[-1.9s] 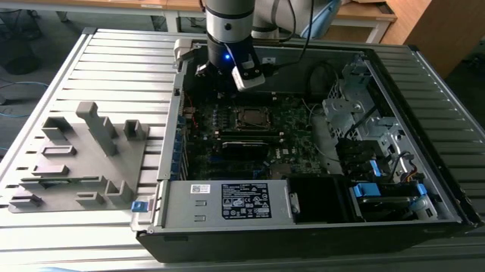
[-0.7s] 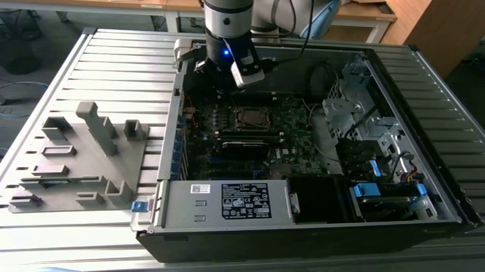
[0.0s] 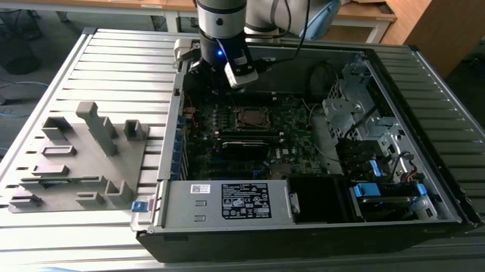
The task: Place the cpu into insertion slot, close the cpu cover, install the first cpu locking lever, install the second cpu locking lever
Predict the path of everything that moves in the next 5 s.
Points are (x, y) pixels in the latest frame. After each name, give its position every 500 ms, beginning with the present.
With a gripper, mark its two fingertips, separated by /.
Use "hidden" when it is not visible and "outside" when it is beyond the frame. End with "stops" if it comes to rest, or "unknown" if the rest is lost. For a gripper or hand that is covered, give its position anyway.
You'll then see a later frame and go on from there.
gripper: (226, 102)/(226, 102) (225, 101)/(225, 101) (224, 99)/(224, 99) (224, 97)/(224, 97) (224, 95)/(223, 95) (224, 93)/(223, 93) (223, 92)/(223, 92) (223, 91)/(223, 91) (223, 91)/(223, 91) (225, 91)/(225, 91) (229, 91)/(229, 91)

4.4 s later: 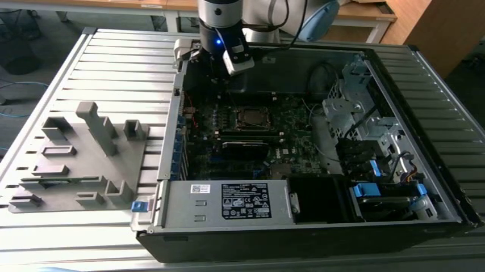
metal CPU locking lever: (230, 99) (231, 98) (233, 97) (236, 97) (237, 96) (242, 97) (249, 100) stops
gripper: (224, 91)/(224, 91) (228, 91)/(228, 91) (232, 91)/(232, 91) (235, 91)/(235, 91) (237, 91)/(236, 91) (239, 91)/(238, 91) (240, 91)/(240, 91) (242, 91)/(242, 91) (242, 91)/(242, 91) (243, 91)/(243, 91) (246, 91)/(246, 91)

